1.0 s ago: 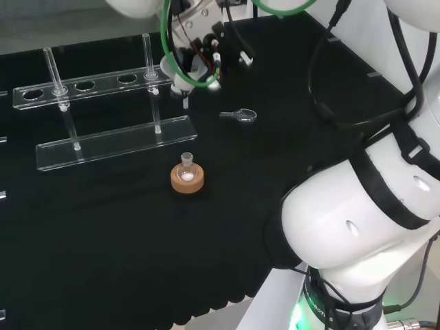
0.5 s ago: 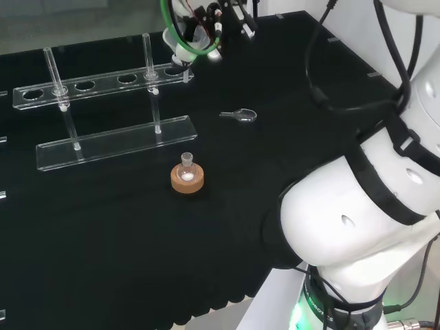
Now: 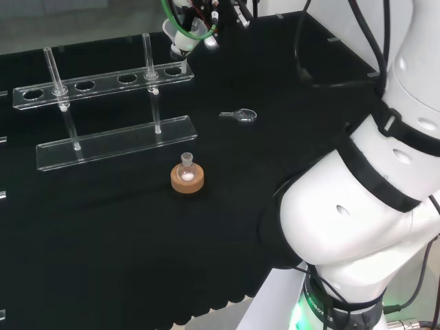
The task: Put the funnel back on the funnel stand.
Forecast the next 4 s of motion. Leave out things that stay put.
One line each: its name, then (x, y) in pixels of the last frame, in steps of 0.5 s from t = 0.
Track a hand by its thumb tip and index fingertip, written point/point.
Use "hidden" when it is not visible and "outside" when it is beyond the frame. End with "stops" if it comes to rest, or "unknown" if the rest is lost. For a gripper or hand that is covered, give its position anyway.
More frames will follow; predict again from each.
translucent plastic funnel: (182, 39) (179, 35) (177, 37) (176, 39) (175, 47) (174, 58) (172, 65) stops
robot hand: (176, 56)/(186, 23) (173, 52)/(183, 19) (171, 53)/(181, 20) (170, 54)/(180, 22) (169, 62)/(179, 30) (169, 70)/(177, 35) (169, 71)/(172, 31) (172, 69)/(175, 23) (184, 61)/(186, 13)

